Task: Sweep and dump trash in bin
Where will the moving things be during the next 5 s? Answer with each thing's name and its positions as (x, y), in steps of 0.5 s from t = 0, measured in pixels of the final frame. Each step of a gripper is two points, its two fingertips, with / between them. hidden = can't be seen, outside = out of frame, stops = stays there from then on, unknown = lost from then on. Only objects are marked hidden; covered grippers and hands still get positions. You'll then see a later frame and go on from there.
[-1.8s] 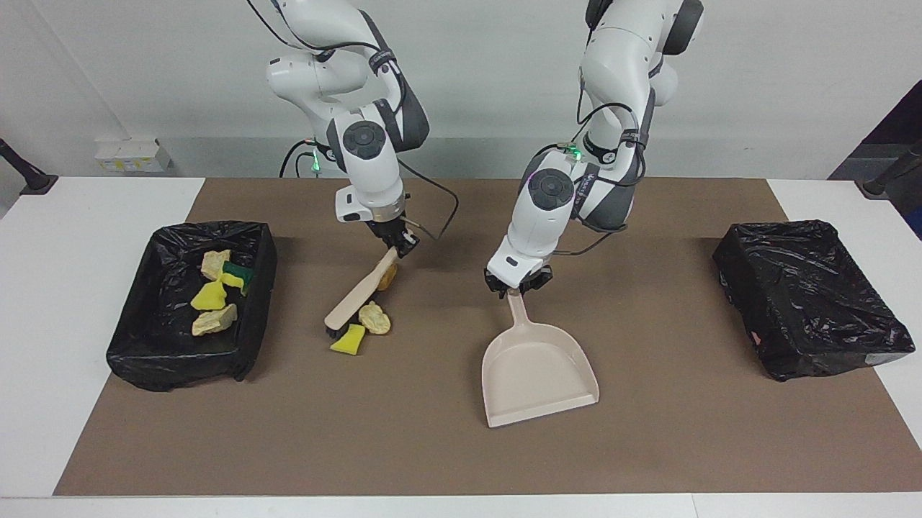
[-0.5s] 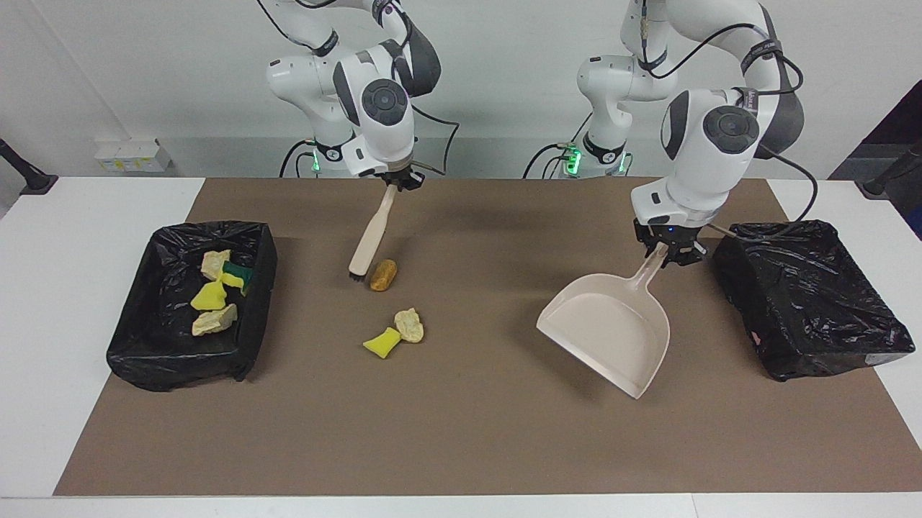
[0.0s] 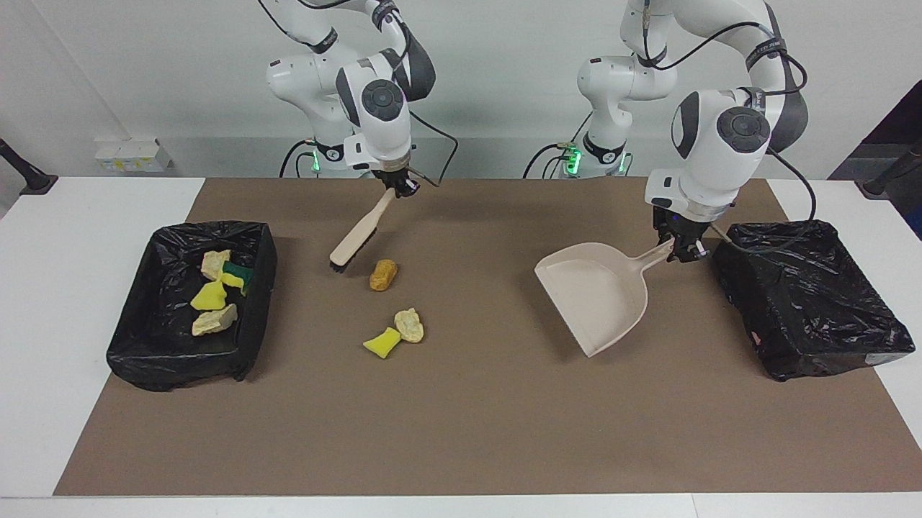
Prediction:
beige hand brush: (362, 232) (384, 260) (424, 270) (467, 262) (482, 263) (435, 296) (343, 332) (366, 329) (442, 310) (489, 282) (503, 260)
beige dustpan: (596, 292) (579, 272) (556, 272) (543, 276) stops
orange-brown lump: (383, 275) (393, 281) (436, 293) (483, 295) (497, 295) (500, 295) (500, 295) (500, 295) (507, 288) (521, 272) (535, 257)
pale cream lump: (409, 325) (409, 325) (411, 326) (416, 326) (416, 327) (416, 327) (417, 327) (420, 327) (474, 312) (517, 290) (538, 276)
yellow and green sponge piece: (382, 342) (382, 342) (382, 342) (382, 342) (382, 342) (382, 342) (382, 342) (393, 341) (470, 329) (520, 307) (541, 293)
robot's left gripper: (663, 248)/(672, 259) (647, 239)/(653, 251) (617, 243)/(623, 254) (601, 243)/(608, 253) stops
robot's right gripper: (391, 190)/(399, 195) (413, 219)/(421, 224) (451, 225)/(461, 228) (474, 217)/(484, 217) (485, 215)/(496, 214) (432, 249)/(443, 247) (328, 280)/(340, 278) (347, 281)/(358, 279) (429, 268)/(439, 266) (491, 230)/(501, 228) (486, 218)/(497, 216)

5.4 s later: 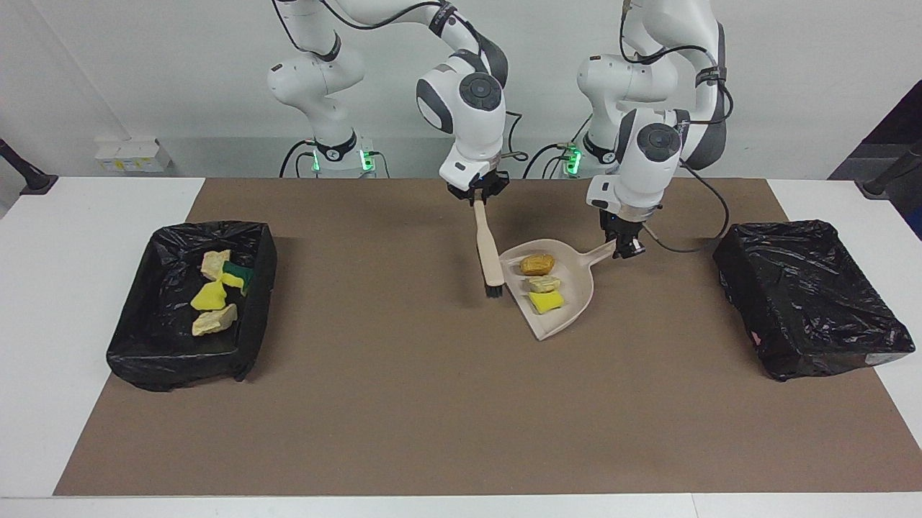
beige hand brush: (487, 248) (484, 228) (494, 216) (495, 212) stops
beige dustpan: (552, 283) (599, 299) (680, 305) (777, 308) (833, 276) (871, 249) (886, 247) (895, 249) (903, 236) (839, 251) (750, 273)
orange-brown lump: (536, 265) (581, 280) (652, 290) (738, 299) (792, 269) (826, 247) (818, 248) (802, 257) (804, 248) hidden (812, 250)
pale cream lump: (543, 283) (593, 301) (671, 309) (766, 315) (819, 283) (854, 259) (838, 262) (825, 297) stops
yellow and green sponge piece: (546, 301) (601, 318) (687, 326) (789, 329) (842, 296) (876, 270) (857, 273) (844, 311) stops
robot's left gripper: (609, 247)/(617, 258) (651, 251)/(662, 260) (700, 246)/(714, 254) (771, 235)/(787, 240) (839, 206)/(857, 209) (891, 176)/(910, 179) outside outside outside (908, 166)/outside (771, 193)/(791, 197)
robot's right gripper: (472, 204)/(482, 203) (471, 187)/(481, 186) (486, 173)/(496, 174) (486, 174)/(496, 174) (480, 178)/(497, 178) (461, 202)/(496, 205) (414, 192)/(453, 198) (341, 185)/(384, 191) (290, 184)/(337, 194) (257, 186)/(305, 197) (245, 186)/(293, 197)

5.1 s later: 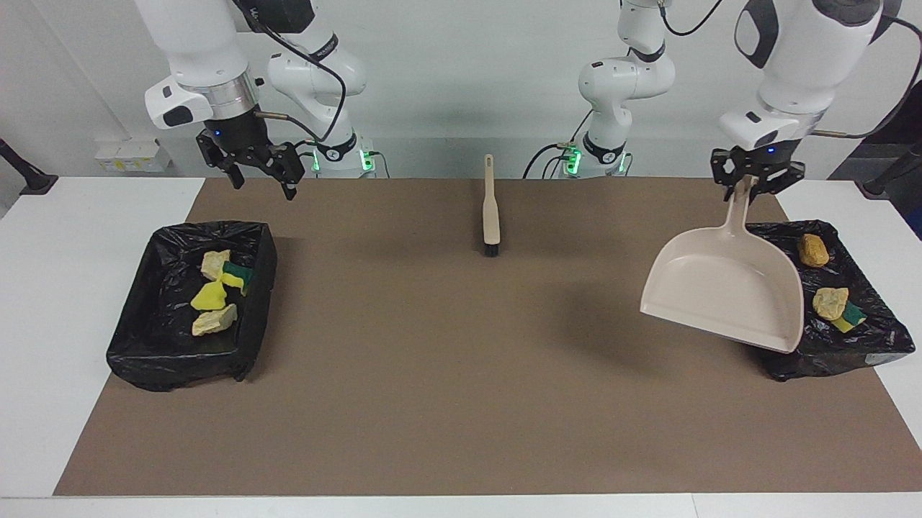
beige dustpan: (725, 279) (615, 299) (531, 326) (515, 332) stops
robot's left gripper: (730, 198)/(749, 202) (604, 214)/(620, 217) (520, 257)/(535, 258) (504, 264)/(518, 265) (500, 265)/(514, 266) (494, 263)/(523, 264) (533, 277)/(572, 273) (606, 272)/(647, 270) (667, 228)/(713, 224) (707, 179)/(757, 174) (703, 171)/(754, 169)
robot's right gripper: (242, 186)/(290, 197) (232, 171)/(281, 181) (240, 169)/(290, 178) (236, 169)/(285, 179) stops

